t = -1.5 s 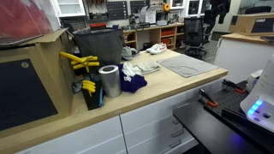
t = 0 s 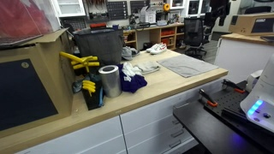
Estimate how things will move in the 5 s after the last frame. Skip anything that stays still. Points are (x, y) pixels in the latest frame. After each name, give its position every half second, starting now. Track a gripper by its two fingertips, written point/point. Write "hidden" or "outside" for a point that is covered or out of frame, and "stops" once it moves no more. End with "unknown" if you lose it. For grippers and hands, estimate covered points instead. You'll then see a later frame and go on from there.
gripper: (219, 26)/(209, 32) (219, 25)/(208, 32) (222, 25)/(210, 30) (222, 31)/(209, 34) (213, 38)/(201, 40) (209, 40)/(197, 41) (207, 42)/(196, 42) (207, 42)/(196, 42) (206, 46)/(195, 46) (201, 54)/(191, 54) (195, 58)/(189, 58)

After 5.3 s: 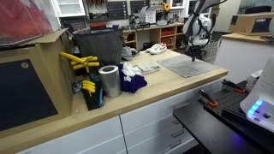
gripper: (194, 61)/(193, 61) (194, 61)/(193, 61) (193, 61)/(193, 61) (190, 62)/(190, 62) (184, 65)/(184, 65) (182, 67)/(182, 67) (187, 59)/(180, 60) (196, 52)/(186, 53) (205, 54)/(195, 55) (210, 53)/(201, 55) (213, 57)/(205, 58)

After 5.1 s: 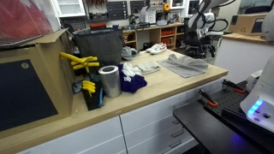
gripper: (213, 57)/(205, 58) (210, 58)/(202, 58) (208, 61)/(203, 62) (207, 61)/(205, 61) (207, 52)/(206, 52) (204, 46)/(203, 46) (201, 54)/(200, 54) (194, 67)/(193, 68) (186, 70)/(186, 70) (184, 71)/(183, 72) (189, 66)/(184, 69)

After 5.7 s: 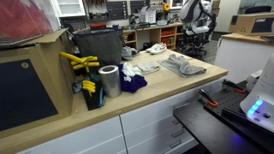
gripper: (193, 50)/(182, 52) (193, 50)/(182, 52) (187, 53)/(180, 54) (184, 55)/(177, 56) (181, 56)/(175, 57) (178, 57)/(173, 58) (181, 57)/(175, 58) (180, 58)/(179, 58) (179, 54)/(178, 54) (175, 46)/(174, 46) (167, 48)/(166, 48)

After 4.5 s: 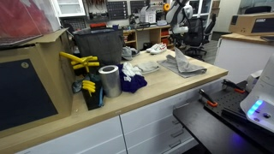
gripper: (175, 46)/(174, 46) (167, 48)/(166, 48) (163, 50)/(162, 50) (162, 52)/(159, 52) (168, 48)/(159, 48) (183, 45)/(171, 46) (195, 54)/(183, 57) (202, 63)/(189, 66) (201, 69)/(188, 71) (193, 72)/(182, 74) (188, 71)/(178, 72)

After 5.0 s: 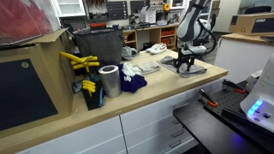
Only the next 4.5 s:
gripper: (188, 71)/(178, 72) (186, 72)/(183, 73) (185, 70)/(185, 70) (192, 69)/(191, 69) (198, 69)/(193, 70) (198, 56)/(187, 58) (190, 48)/(179, 49) (184, 53)/(173, 54) (177, 56)/(166, 56) (173, 59)/(163, 59)

